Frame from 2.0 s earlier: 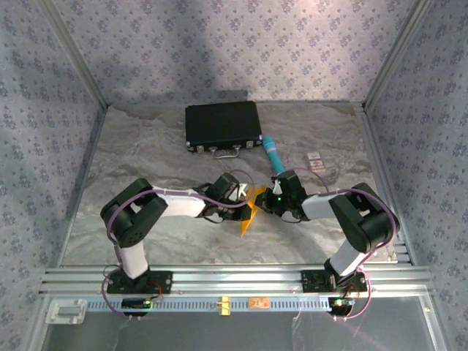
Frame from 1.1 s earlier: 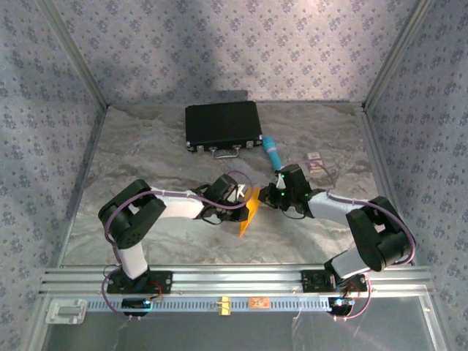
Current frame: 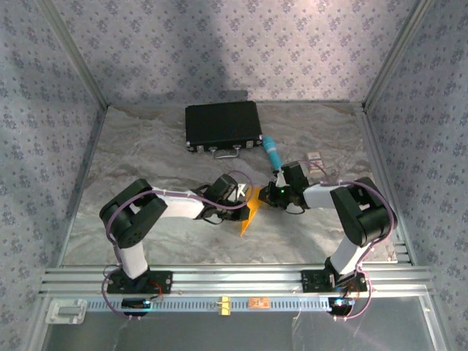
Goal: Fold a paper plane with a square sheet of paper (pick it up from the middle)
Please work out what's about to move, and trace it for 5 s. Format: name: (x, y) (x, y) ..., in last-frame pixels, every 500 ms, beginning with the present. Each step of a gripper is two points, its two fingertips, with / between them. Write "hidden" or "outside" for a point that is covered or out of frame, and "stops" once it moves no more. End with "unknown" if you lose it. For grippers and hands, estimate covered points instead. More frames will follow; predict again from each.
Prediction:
robot's left gripper: (249, 217)/(249, 217) (249, 216)/(249, 216) (248, 217)/(248, 217) (247, 219)/(247, 219) (247, 219)/(247, 219) (256, 209)/(256, 209) (254, 218)/(254, 218) (244, 226)/(246, 227) (231, 213)/(237, 212) (239, 217)/(246, 216) (243, 218)/(248, 217)
robot's right gripper: (259, 198)/(259, 198) (266, 191)/(266, 192) (268, 188)/(269, 189) (268, 182)/(270, 183) (260, 200)/(261, 200) (260, 199)/(260, 199) (260, 199)/(260, 200) (260, 199)/(260, 199) (262, 201)/(265, 202) (260, 209)/(264, 210) (258, 212)/(260, 213)

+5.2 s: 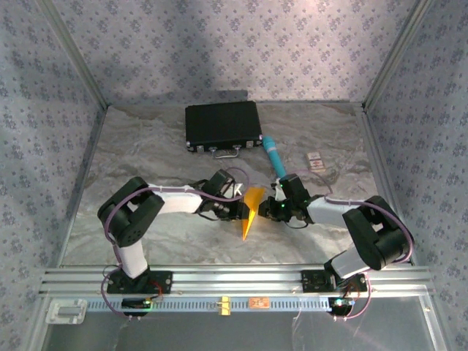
orange folded paper plane: (252, 206) (253, 207) (241, 200) (230, 204) (230, 205) (230, 205) (233, 205) (231, 203) (227, 203) stops
robot's left gripper: (244, 218)/(249, 218) (248, 218)/(250, 218) (236, 208)/(237, 208) (225, 212)/(225, 212) (225, 214)/(227, 214) (225, 215)/(228, 216) (226, 214)/(233, 215) (224, 213)/(233, 213) (220, 207)/(234, 206) (139, 181)/(164, 173) (134, 179)/(159, 176)
robot's right gripper: (258, 213)/(260, 214) (258, 213)/(260, 214) (263, 209)/(266, 210) (264, 211)/(267, 212) (264, 210)/(267, 212) (263, 211)/(266, 212) (265, 209)/(269, 210) (273, 206)/(279, 207) (295, 182)/(310, 186) (317, 175)/(339, 177) (309, 174)/(334, 174)

